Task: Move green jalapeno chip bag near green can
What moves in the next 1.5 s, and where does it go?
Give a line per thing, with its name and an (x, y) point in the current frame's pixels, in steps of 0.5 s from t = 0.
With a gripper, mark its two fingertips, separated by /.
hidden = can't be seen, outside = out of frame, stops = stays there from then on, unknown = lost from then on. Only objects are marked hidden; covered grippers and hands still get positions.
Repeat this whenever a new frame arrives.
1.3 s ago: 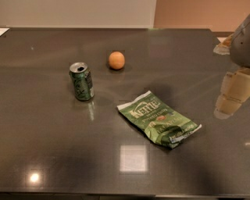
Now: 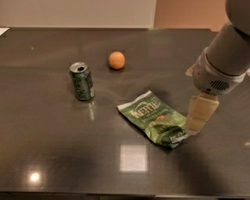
robot gripper: (191, 132)/(187, 73) (214, 159)/(200, 96) (224, 170)/(204, 107) (226, 172)/(204, 109)

